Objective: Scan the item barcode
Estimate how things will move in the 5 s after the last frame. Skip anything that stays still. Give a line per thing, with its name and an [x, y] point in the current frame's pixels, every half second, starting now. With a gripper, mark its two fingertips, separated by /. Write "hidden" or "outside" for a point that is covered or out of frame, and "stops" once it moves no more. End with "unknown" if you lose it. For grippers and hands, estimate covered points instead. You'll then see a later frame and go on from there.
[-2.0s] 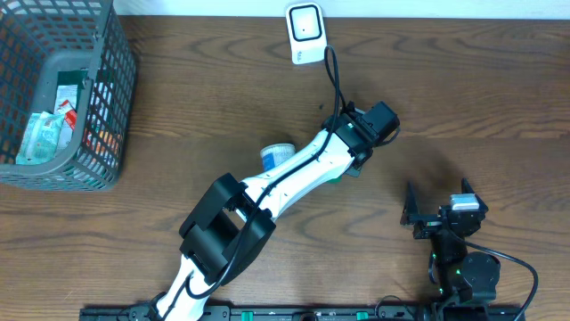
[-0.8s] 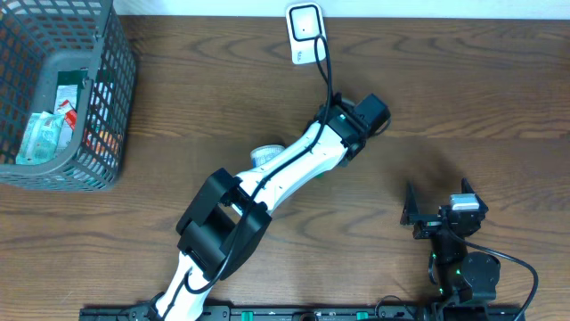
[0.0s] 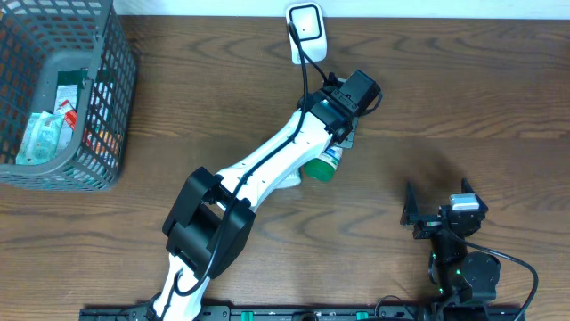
jar with green lid: [324, 159] [321, 158] [326, 160] [323, 158] [322, 158] [323, 158] [333, 158] [379, 155] [367, 171] [362, 176] [359, 174]
robot's left gripper: [315, 126]/[337, 130] [300, 111]/[330, 116] [202, 90]/[243, 86] [198, 93]/[245, 87] stops
robot's right gripper: [409, 183]/[459, 180] [409, 183]/[459, 180] [402, 182]/[450, 173] [405, 145]/[452, 140] [358, 130]/[379, 138] [319, 143]/[343, 153] [312, 150]/[329, 156] [366, 146]/[388, 150] [355, 167]/[378, 167] [336, 168]/[377, 169] [368, 159]/[392, 164]

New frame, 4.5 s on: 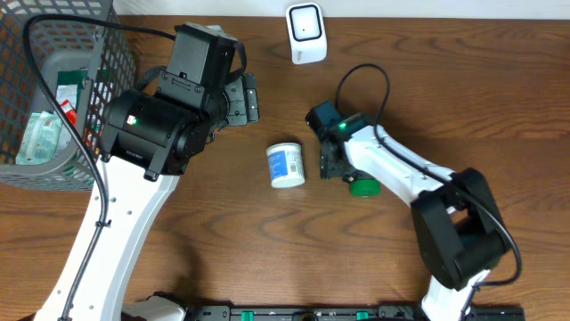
white tub with blue label: [286, 165] [286, 165] [286, 165] [286, 165] [286, 165] [286, 165] [286, 165] [286, 165] [286, 165] [286, 165] [271, 171]
jar with green lid: [362, 176] [359, 174] [356, 172] [351, 170] [341, 165] [330, 159] [323, 156] [325, 155] [327, 155] [327, 155] [315, 161]
robot's right gripper: [336, 168]/[377, 169] [368, 159]/[392, 164] [398, 170]/[398, 170] [364, 179]/[364, 179] [356, 167]/[356, 167] [350, 154]/[350, 154] [332, 152]/[332, 152] [331, 148]/[332, 148] [333, 140]/[356, 144] [348, 142]/[367, 149] [323, 149]/[336, 154]

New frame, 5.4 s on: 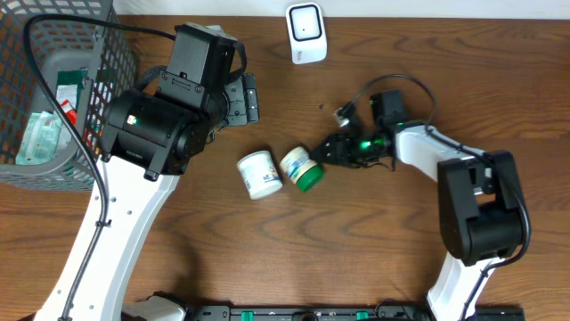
white tub with blue label: [259, 175] [224, 188] [191, 203] [168, 216] [146, 228] [124, 241] [159, 209] [200, 175] [245, 143] [284, 121] [301, 110]
jar with green lid: [302, 169] [273, 190] [287, 183] [286, 183] [285, 184] [284, 185] stops
robot's left gripper: [196, 97]/[244, 91] [193, 98]/[241, 93] [163, 171]/[165, 170] [159, 209]/[162, 208] [164, 200]/[166, 199] [81, 232]/[81, 231] [114, 248]/[114, 247] [148, 213]/[149, 212] [192, 95]/[195, 94] [227, 102]/[231, 101] [229, 98]/[233, 97]
robot's right gripper: [309, 156]/[321, 159] [286, 177]/[300, 176] [298, 170]/[317, 168] [304, 172]/[324, 170] [306, 172]/[327, 170] [306, 172]/[327, 170] [307, 172]/[328, 170] [303, 162]/[325, 161] [303, 159]/[324, 159] [296, 113]/[315, 111] [295, 100]/[313, 100]

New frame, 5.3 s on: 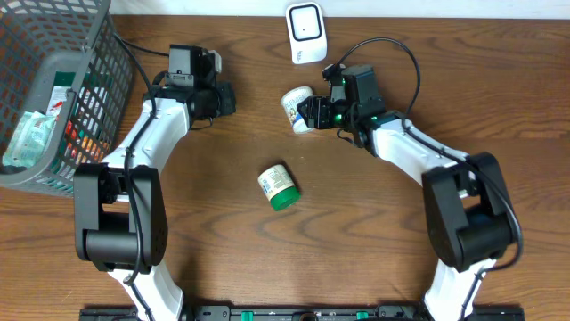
white tub with blue label: [300, 110] [302, 110] [302, 110] [310, 117] [326, 129] [336, 136] [336, 136] hidden [336, 136] stops
robot's left gripper: [227, 102]/[233, 100] [246, 79]/[250, 78] [268, 68]/[271, 68] [287, 87]/[291, 86] [302, 108]/[305, 108] [299, 113]/[304, 112] [231, 125]/[244, 122] [179, 139]/[203, 127] stops
robot's right gripper: [298, 107]/[319, 106] [303, 100]/[328, 97] [304, 103]/[330, 100] [307, 116]/[333, 114] [321, 137]/[345, 137] [329, 136]/[359, 133] [334, 149]/[366, 145] [276, 179]/[305, 162] [269, 167]/[302, 150] [319, 108]/[362, 103] [318, 128]/[357, 128]

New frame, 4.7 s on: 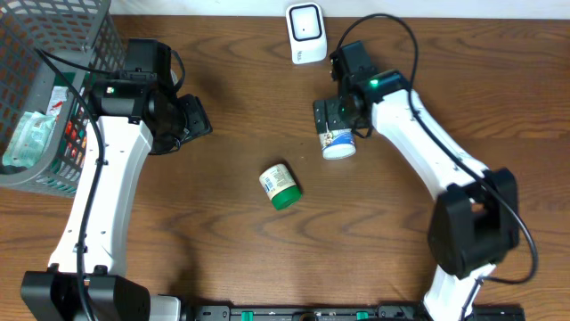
white tub with blue label: [336, 136] [334, 137] [320, 139] [307, 140] [295, 142] [276, 144] [262, 146] [258, 147] [257, 147] [262, 146] [269, 144]
robot's left gripper: [178, 139]/[204, 126] [178, 139]/[204, 126] [178, 138]/[204, 125] [178, 137]/[204, 124] [178, 137]/[204, 124] [178, 137]/[204, 124] [178, 137]/[204, 124] [208, 135]/[209, 135] [219, 131]/[221, 130] [226, 132]/[227, 131] [226, 131]/[227, 131]
robot's right gripper: [320, 121]/[361, 117] [312, 132]/[351, 132] [304, 134]/[341, 136] [297, 133]/[335, 134] [279, 141]/[317, 138] [281, 131]/[316, 129] [276, 136]/[310, 133] [276, 138]/[311, 135] [295, 136]/[300, 136] [303, 135]/[303, 135] [303, 135]/[303, 135]

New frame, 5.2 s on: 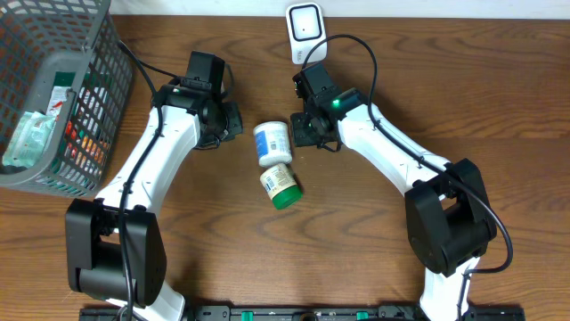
white tub with blue label: [273, 144] [281, 142] [285, 142] [280, 143] [272, 144] [270, 144] [273, 144] [280, 143] [284, 142] stops
robot's left gripper: [226, 131]/[227, 131] [226, 131]/[227, 131] [226, 131]/[227, 131] [226, 131]/[228, 131] [226, 131]/[228, 131] [221, 135]/[223, 134] outside outside outside [4, 107]/[23, 90] [33, 144]/[53, 123]
robot's right gripper: [303, 134]/[303, 134] [303, 135]/[303, 135] [303, 137]/[304, 137] [300, 137]/[308, 136] [304, 137]/[304, 137] [304, 138]/[304, 138] [327, 118]/[327, 118] [308, 138]/[308, 138] [305, 142]/[305, 142] stops

